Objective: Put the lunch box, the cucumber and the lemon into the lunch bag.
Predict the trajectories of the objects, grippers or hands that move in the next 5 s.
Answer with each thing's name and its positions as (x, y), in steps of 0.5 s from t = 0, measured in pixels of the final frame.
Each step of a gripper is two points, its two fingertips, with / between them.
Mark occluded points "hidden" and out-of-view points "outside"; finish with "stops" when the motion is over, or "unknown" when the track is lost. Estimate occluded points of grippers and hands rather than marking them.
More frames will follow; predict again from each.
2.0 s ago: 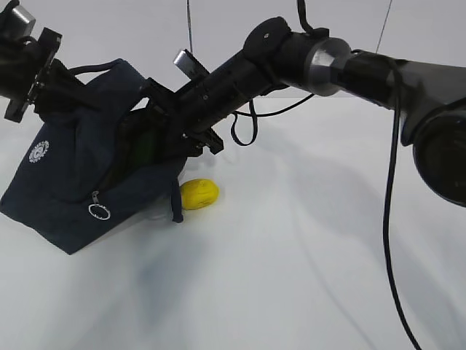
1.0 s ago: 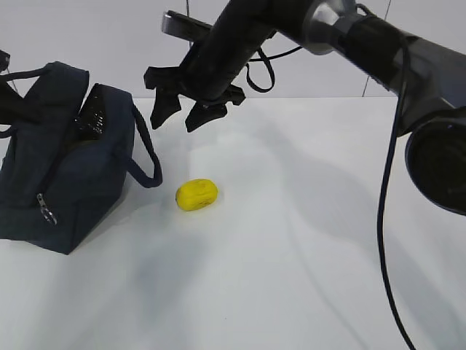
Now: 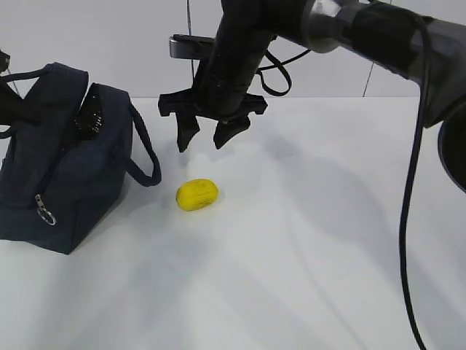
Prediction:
navy lunch bag: (64, 162) (63, 162) (62, 162) (61, 163) (60, 163) (49, 165) stops
yellow lemon: (197, 195) (197, 195) (197, 195) (197, 195) (197, 195) (197, 195) (196, 197) (196, 199) (186, 181) (156, 146) (115, 115)
robot's left gripper: (37, 121)/(37, 121) (36, 122)/(36, 122) (35, 123)/(35, 123) (34, 124)/(34, 124) (33, 124)/(33, 124) (17, 127)/(17, 127) (16, 127)/(16, 127) (15, 127)/(15, 127) (15, 127)/(15, 127) (19, 125)/(19, 125) (21, 125)/(21, 125)
robot's right gripper: (184, 146)/(214, 144) (194, 154)/(229, 152) (184, 173)/(221, 171) (183, 187)/(220, 183) (179, 184)/(216, 180) (178, 189)/(214, 186) (175, 198)/(211, 194) (177, 199)/(210, 195) (171, 184)/(204, 181) (144, 137)/(179, 139) (95, 86)/(134, 99)

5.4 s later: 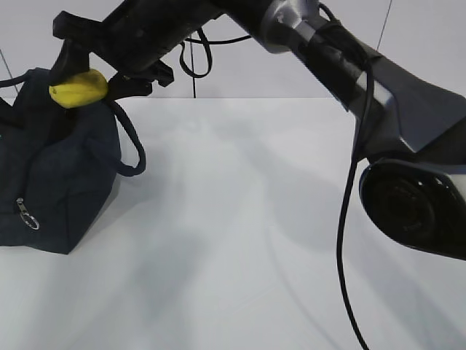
navy lunch bag: (51, 164) (57, 162) (59, 161) (60, 161) (60, 161) (57, 161) (55, 161) (54, 161) (54, 161) (78, 159) (104, 157)
yellow lemon: (79, 88) (64, 92) (69, 106) (74, 120) (76, 128) hidden hidden hidden hidden hidden hidden
robot's left gripper: (22, 125)/(22, 125) (27, 118)/(27, 118) (29, 116)/(29, 116) (30, 115)/(30, 115) (14, 115)/(14, 115) (11, 115)/(11, 115) (15, 114)/(15, 114) (16, 114)/(16, 114) (16, 114)/(16, 114) (29, 114)/(29, 114) (73, 114)/(73, 114)
robot's right gripper: (62, 76)/(103, 92) (47, 81)/(87, 96) (56, 106)/(95, 117) (57, 113)/(101, 124) (69, 117)/(112, 124) (62, 88)/(100, 95) (90, 107)/(117, 107) (97, 110)/(123, 109) (94, 128)/(116, 129) (121, 127)/(121, 127) (141, 104)/(141, 104)

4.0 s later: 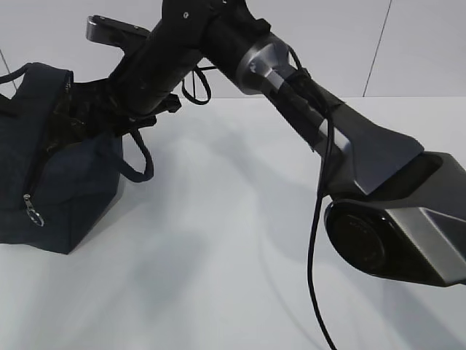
navy lunch bag: (54, 161) (80, 159) (107, 157) (123, 156) (132, 151) (135, 151) (140, 148) (152, 142) (171, 140) (186, 145) (197, 151)
robot's left gripper: (16, 114)/(16, 114) (33, 115)/(33, 115) (76, 114)/(76, 114) (89, 112)/(89, 112) (94, 108)/(94, 108) (109, 106)/(109, 106) (109, 106)/(109, 106) (113, 94)/(113, 94) (132, 93)/(132, 93) (151, 94)/(151, 94) (164, 98)/(164, 98)
robot's right gripper: (95, 128)/(114, 129) (123, 127)/(123, 127) (141, 102)/(142, 102) (156, 93)/(156, 93) (169, 87)/(169, 87) (168, 87)/(168, 87) (172, 86)/(173, 86) (176, 48)/(176, 48) (190, 69)/(190, 69) (215, 80)/(215, 80) (236, 83)/(236, 83)

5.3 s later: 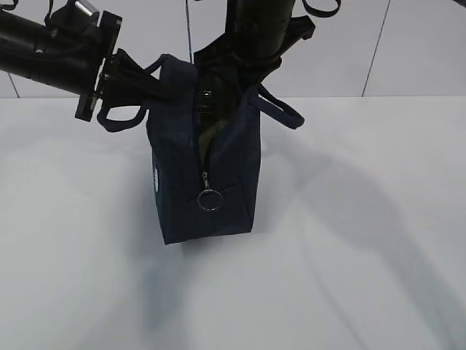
navy lunch bag: (205, 151) (227, 158) (241, 177) (245, 179) (248, 179) stops
robot's left gripper: (168, 99)/(168, 99) (191, 105)/(191, 105) (211, 126)/(211, 126) (214, 134)/(214, 134) (212, 137)/(217, 130) (212, 144)/(220, 132) (216, 126)/(224, 114) (200, 118)/(210, 108) (173, 121)/(186, 113) (155, 92)/(168, 84) (165, 94)/(179, 86)
robot's right gripper: (249, 86)/(249, 86) (273, 93)/(273, 93) (288, 112)/(288, 112) (288, 111)/(288, 111) (277, 114)/(297, 107) (271, 102)/(298, 95) (280, 48)/(311, 43) (301, 24)/(335, 18) (344, 52)/(379, 44) (354, 131)/(387, 122) (337, 179)/(366, 169)

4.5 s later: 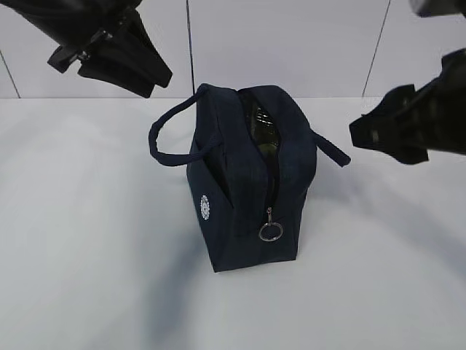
robot's left gripper: (154, 92)/(168, 83) (165, 94)/(180, 86) stops
robot's right gripper: (353, 134)/(386, 124) (337, 182)/(366, 171) (337, 194)/(366, 183) (307, 214)/(332, 195) (287, 246)/(304, 232) (276, 251)/(291, 238) (277, 253)/(292, 242) (271, 238)/(286, 227) (254, 244)/(268, 231) (254, 251)/(268, 238) (252, 255)/(265, 242)

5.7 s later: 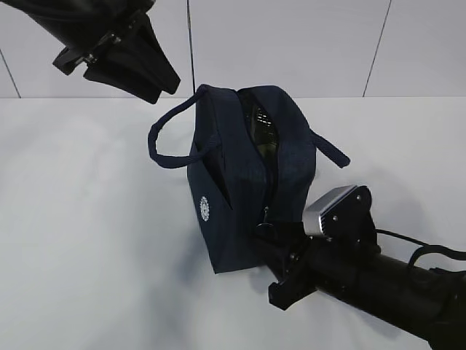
navy lunch bag: (250, 177) (250, 177) (250, 177) (251, 177) (252, 177) (254, 176) (254, 175) (252, 174) (248, 171) (245, 166) (244, 160)
robot's left gripper: (161, 98)/(175, 90) (160, 98)/(175, 90) (160, 98)/(175, 90) (160, 98)/(175, 90) (160, 98)/(175, 90) (160, 98)/(175, 90) (160, 98)/(175, 90) (156, 100)/(170, 93) (153, 101)/(168, 95) (162, 119)/(177, 117) (157, 124)/(172, 124)
robot's right gripper: (251, 241)/(265, 230) (247, 245)/(261, 233) (252, 242)/(257, 237) (267, 246)/(267, 246) (269, 224)/(269, 224) (276, 199)/(276, 199) (284, 196)/(284, 196) (277, 172)/(277, 172) (279, 143)/(279, 143) (266, 116)/(266, 116) (266, 108)/(266, 108)

